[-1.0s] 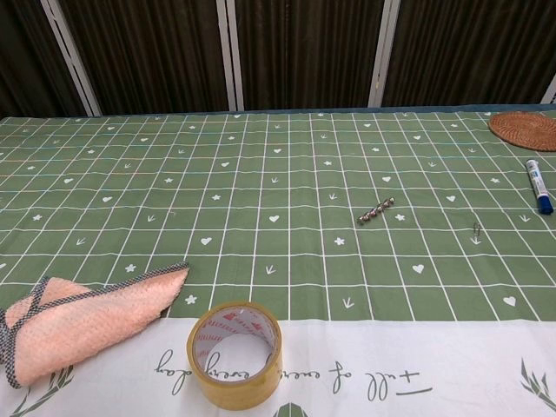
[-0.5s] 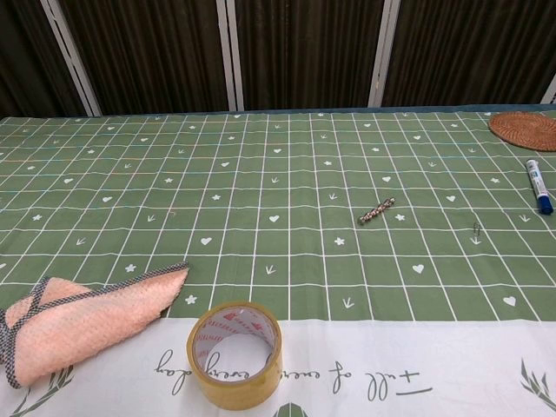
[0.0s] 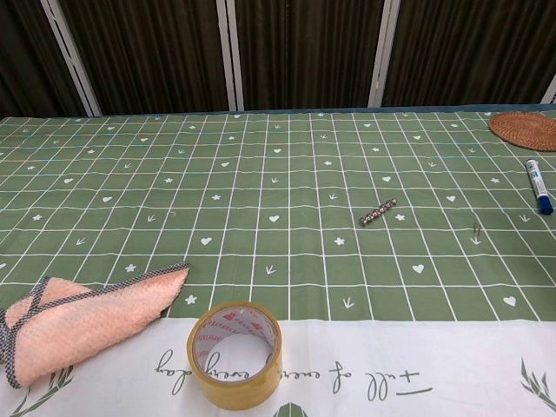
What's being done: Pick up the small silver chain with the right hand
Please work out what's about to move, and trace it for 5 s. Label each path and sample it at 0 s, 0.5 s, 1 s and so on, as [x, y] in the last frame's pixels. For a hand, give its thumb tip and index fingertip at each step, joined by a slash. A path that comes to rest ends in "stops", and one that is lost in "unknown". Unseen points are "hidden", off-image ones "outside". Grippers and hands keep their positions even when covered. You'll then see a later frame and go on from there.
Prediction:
right robot hand: outside [482, 187]/[450, 80] [443, 212]/[415, 116] [412, 220]/[391, 132] [394, 224]/[378, 138] [386, 225]/[371, 141] [374, 226]/[361, 146] [363, 220]/[354, 140] [371, 207]/[360, 138] [400, 209]/[391, 175] [398, 214]/[393, 187]

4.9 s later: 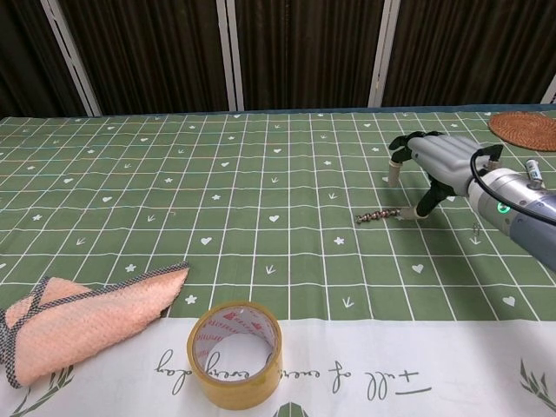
small silver bead chain: [380, 215] [380, 215] [380, 215] [380, 213] [386, 201] [401, 180] [424, 165] [455, 159] [481, 176] [491, 196] [505, 204]
right robot hand: [398, 213]/[393, 185] [397, 217]/[393, 194] [397, 219]/[392, 205] [396, 218]/[394, 207] [402, 204]/[400, 195] [415, 182]/[414, 175] [440, 167]/[436, 157] [473, 159]/[467, 150] [501, 173]/[494, 166] [511, 192]/[503, 185] [525, 199]/[517, 193]

